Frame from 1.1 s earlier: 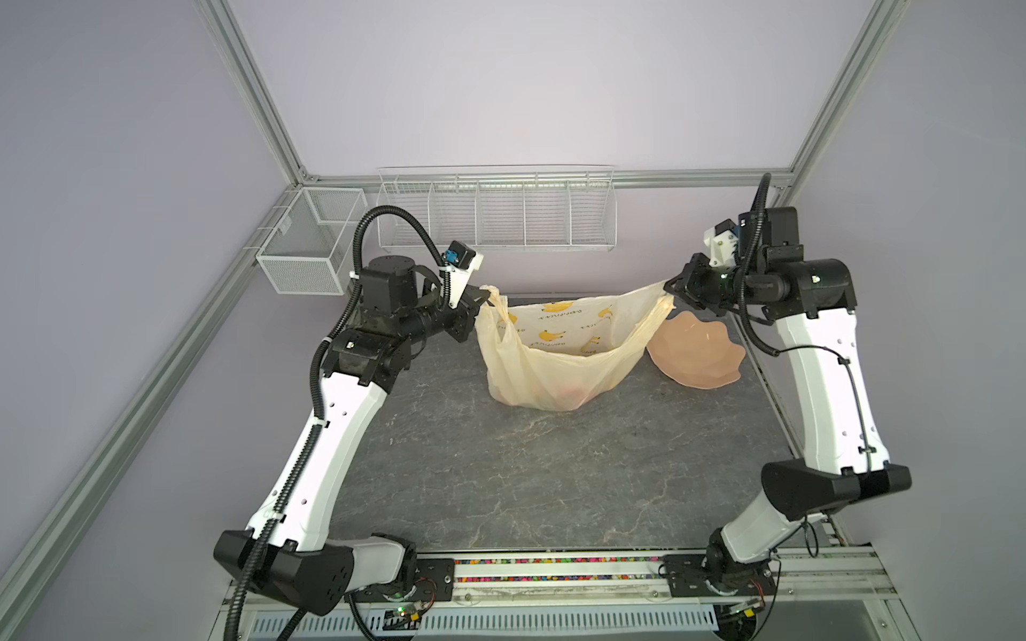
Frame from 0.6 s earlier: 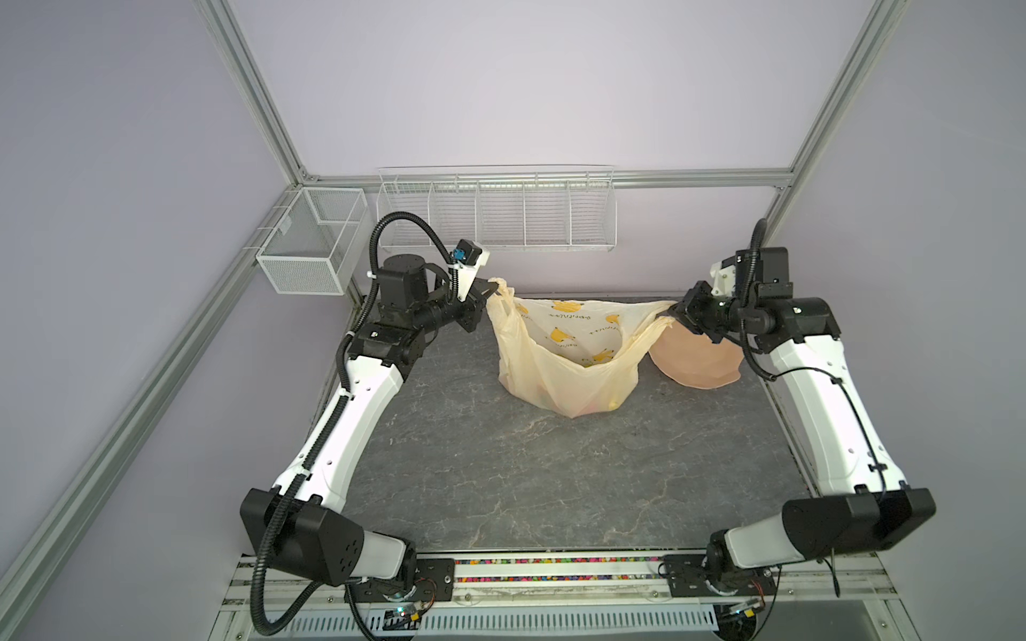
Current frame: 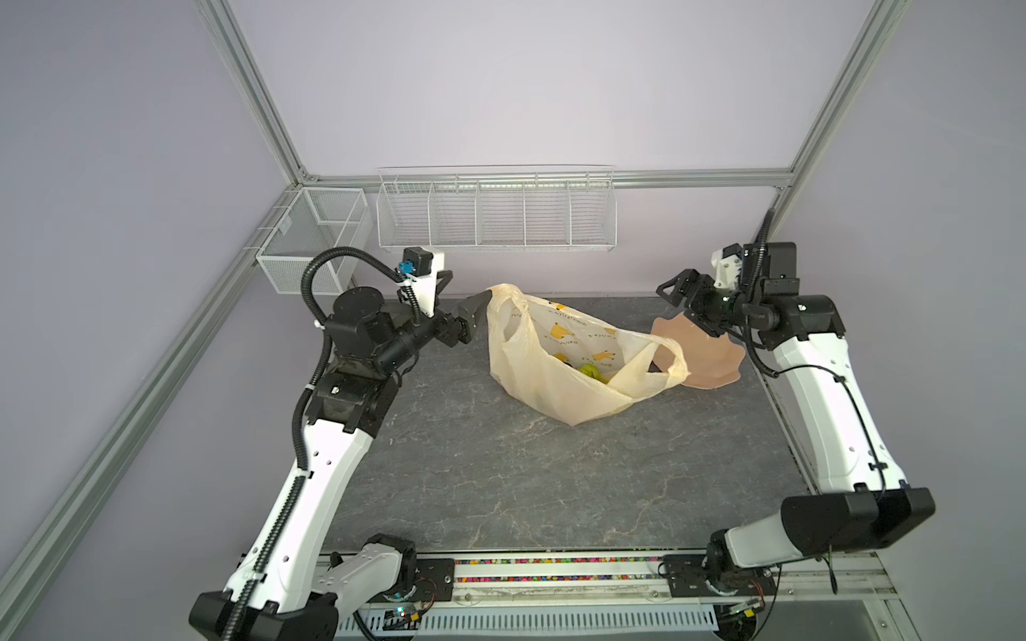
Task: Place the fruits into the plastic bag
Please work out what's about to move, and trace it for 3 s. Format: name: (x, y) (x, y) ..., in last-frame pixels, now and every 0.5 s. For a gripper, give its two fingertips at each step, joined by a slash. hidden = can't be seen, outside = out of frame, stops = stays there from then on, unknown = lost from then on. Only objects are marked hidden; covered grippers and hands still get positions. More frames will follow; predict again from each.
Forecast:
robot's left gripper: (451, 275)/(487, 294) (413, 305)/(460, 312) (394, 406)/(437, 399) (384, 398)/(424, 388) (388, 398)/(426, 392) (391, 376)/(429, 372) (391, 376)/(429, 372)
robot's right gripper: (659, 290)/(685, 312) (701, 331)/(738, 346) (688, 427)/(725, 436) (687, 396)/(725, 402) (675, 390)/(710, 393) (677, 378)/(713, 382) (677, 378)/(713, 383)

